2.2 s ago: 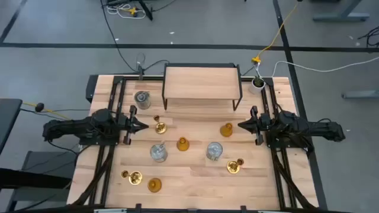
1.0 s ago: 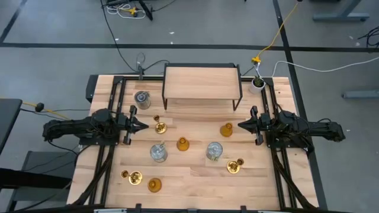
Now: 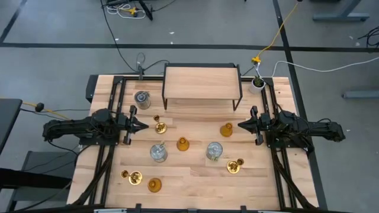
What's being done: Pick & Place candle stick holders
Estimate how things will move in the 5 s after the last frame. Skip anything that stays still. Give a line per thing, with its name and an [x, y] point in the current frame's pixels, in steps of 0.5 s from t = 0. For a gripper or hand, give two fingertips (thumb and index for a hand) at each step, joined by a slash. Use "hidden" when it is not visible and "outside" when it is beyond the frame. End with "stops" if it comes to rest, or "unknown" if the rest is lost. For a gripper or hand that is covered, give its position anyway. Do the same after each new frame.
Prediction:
robot's right gripper: [238, 125]/[238, 124] [238, 125]/[238, 124] [238, 125]/[238, 124] [238, 125]/[238, 124] [238, 125]/[238, 124] [238, 125]/[238, 124] [238, 125]/[238, 124] [238, 125]/[238, 124] [238, 125]/[238, 124] [240, 124]/[240, 123] [246, 117]/[246, 117]

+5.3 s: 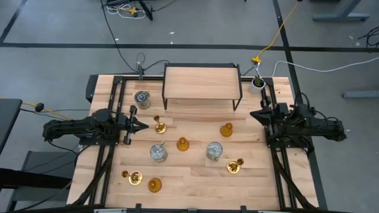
robot's right gripper: [251, 114]/[250, 113] [250, 108]/[250, 107] [243, 107]/[243, 106] [237, 109]/[237, 108] [233, 114]/[233, 113] [229, 114]/[229, 112] [227, 120]/[228, 112] [225, 123]/[228, 112] [226, 128]/[229, 116] [226, 131]/[229, 119] [226, 133]/[228, 121]

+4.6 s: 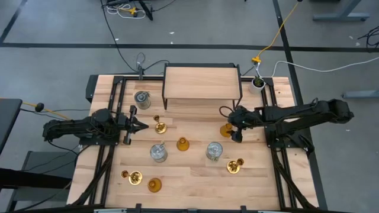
amber glass candlestick holder: [226, 130] [226, 130] [226, 130] [226, 130] [225, 129] [223, 127] [221, 125] [219, 114] [217, 98] [214, 89] [210, 82]
robot's right gripper: [226, 132]/[228, 120] [226, 132]/[228, 122] [226, 131]/[228, 123] [226, 130]/[228, 124] [226, 130]/[227, 124] [225, 131]/[225, 125] [222, 126]/[222, 119] [222, 117]/[223, 110] [219, 96]/[221, 89] [210, 87]/[213, 81] [206, 81]/[209, 75]

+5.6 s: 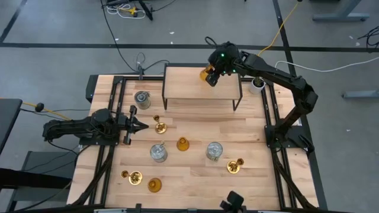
human hand: outside [228, 211]/[236, 205] [225, 209]/[233, 202] [226, 207]/[234, 199] [227, 206]/[235, 196] [232, 209]/[241, 200] outside outside outside outside outside
robot's right gripper: [206, 71]/[210, 66] [205, 71]/[208, 66] [203, 72]/[206, 67] [202, 72]/[206, 66] [201, 71]/[207, 62] [202, 67]/[210, 57] [207, 68]/[214, 58] [205, 73]/[208, 69] [204, 87]/[204, 86] [205, 95]/[205, 95] [206, 92]/[206, 92]

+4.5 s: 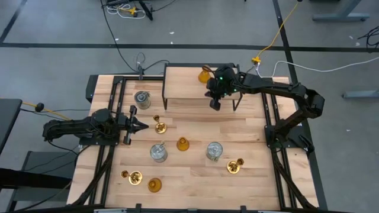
robot's right gripper: [205, 95]/[205, 95] [206, 92]/[206, 92] [204, 87]/[204, 87] [207, 82]/[207, 82] [205, 79]/[205, 79] [205, 74]/[205, 74] [210, 74]/[210, 74] [207, 74]/[207, 74] [204, 77]/[204, 77] [192, 94]/[192, 94] [186, 103]/[186, 102]

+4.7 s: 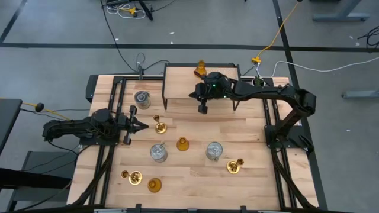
robot's right gripper: [189, 96]/[189, 96] [185, 106]/[185, 105] [184, 113]/[184, 110] [184, 114]/[185, 105] [184, 117]/[186, 106] [186, 129]/[187, 116] [195, 144]/[193, 127] [206, 148]/[203, 132] [210, 152]/[206, 135] [212, 154]/[208, 138] [210, 160]/[205, 143]

